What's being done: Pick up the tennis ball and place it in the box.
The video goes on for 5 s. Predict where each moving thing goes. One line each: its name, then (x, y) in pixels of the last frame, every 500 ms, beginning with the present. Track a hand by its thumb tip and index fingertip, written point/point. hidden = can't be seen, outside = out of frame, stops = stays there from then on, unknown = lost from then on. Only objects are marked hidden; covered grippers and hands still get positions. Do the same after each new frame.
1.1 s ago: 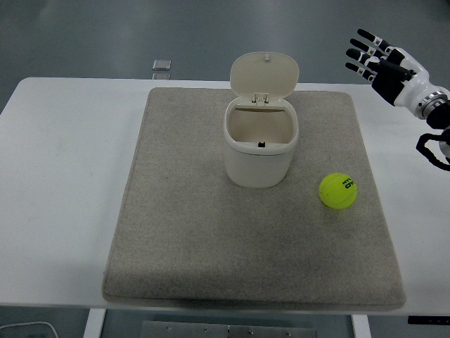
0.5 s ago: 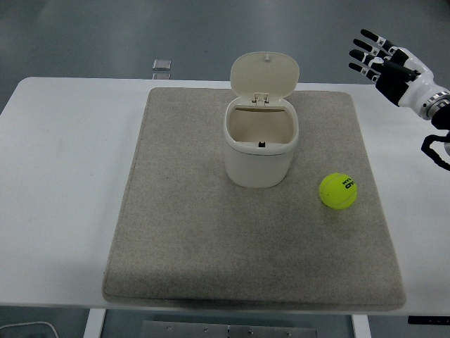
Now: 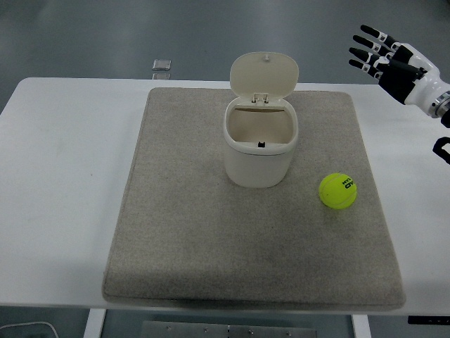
yellow tennis ball: (337, 191) (337, 191) (337, 191) (337, 191) (337, 191) (337, 191) (338, 191) (339, 189) (345, 171) (310, 121) (282, 109)
black and white robot hand: (378, 66)/(361, 27) (387, 75)/(371, 33) (377, 93)/(375, 50) (380, 140)/(362, 90) (366, 187)/(338, 139) (354, 210)/(326, 165) (350, 213)/(323, 169) (346, 206)/(323, 173) (351, 188)/(328, 156) (316, 141)/(292, 103) (287, 128)/(265, 90)

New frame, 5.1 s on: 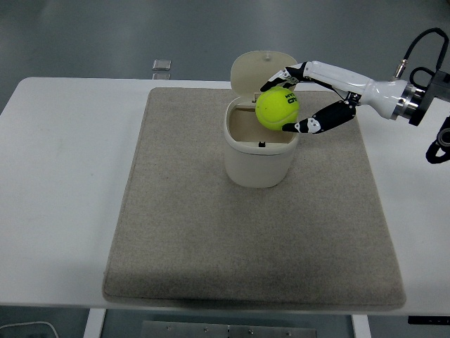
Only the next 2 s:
yellow tennis ball: (277, 108) (270, 124) (264, 143) stops
black and white robot hand: (283, 127)/(261, 89) (305, 124)/(282, 77) (333, 120)/(309, 62) (353, 88)/(350, 48) (373, 99)/(352, 62)

